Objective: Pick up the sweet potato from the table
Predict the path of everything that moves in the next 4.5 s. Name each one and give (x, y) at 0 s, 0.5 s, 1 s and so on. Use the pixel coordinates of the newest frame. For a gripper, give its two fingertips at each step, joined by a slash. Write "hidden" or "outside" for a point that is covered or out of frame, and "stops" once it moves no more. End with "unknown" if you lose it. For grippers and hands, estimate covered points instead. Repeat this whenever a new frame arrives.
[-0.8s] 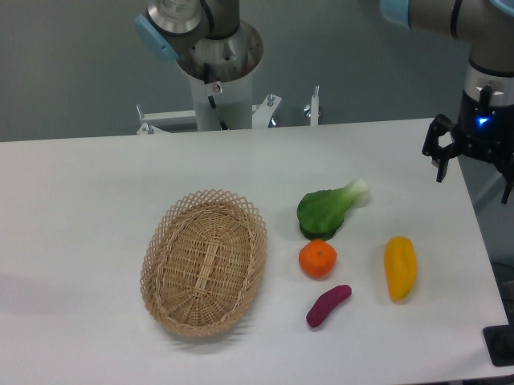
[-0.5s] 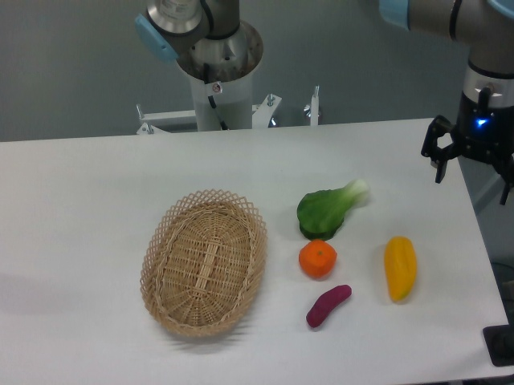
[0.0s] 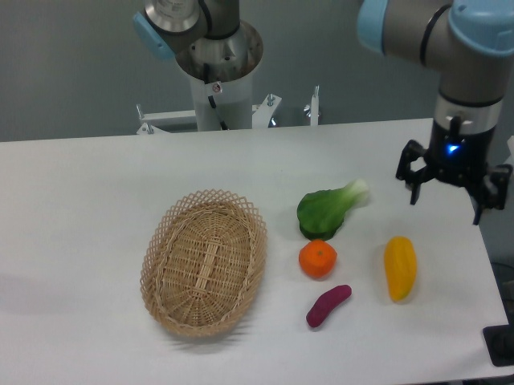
purple sweet potato: (328, 305) (328, 305) (328, 305) (328, 305) (328, 305) (329, 304) (333, 302) (373, 289) (409, 257) (422, 245)
gripper: (475, 219)/(417, 201) (418, 247)/(365, 230) (365, 300)/(321, 282) (343, 310)/(302, 293) (336, 317)/(296, 299) (326, 317)/(309, 309) (329, 318)/(315, 311) (370, 306)/(354, 299) (409, 273)/(393, 264) (421, 261)/(404, 252)

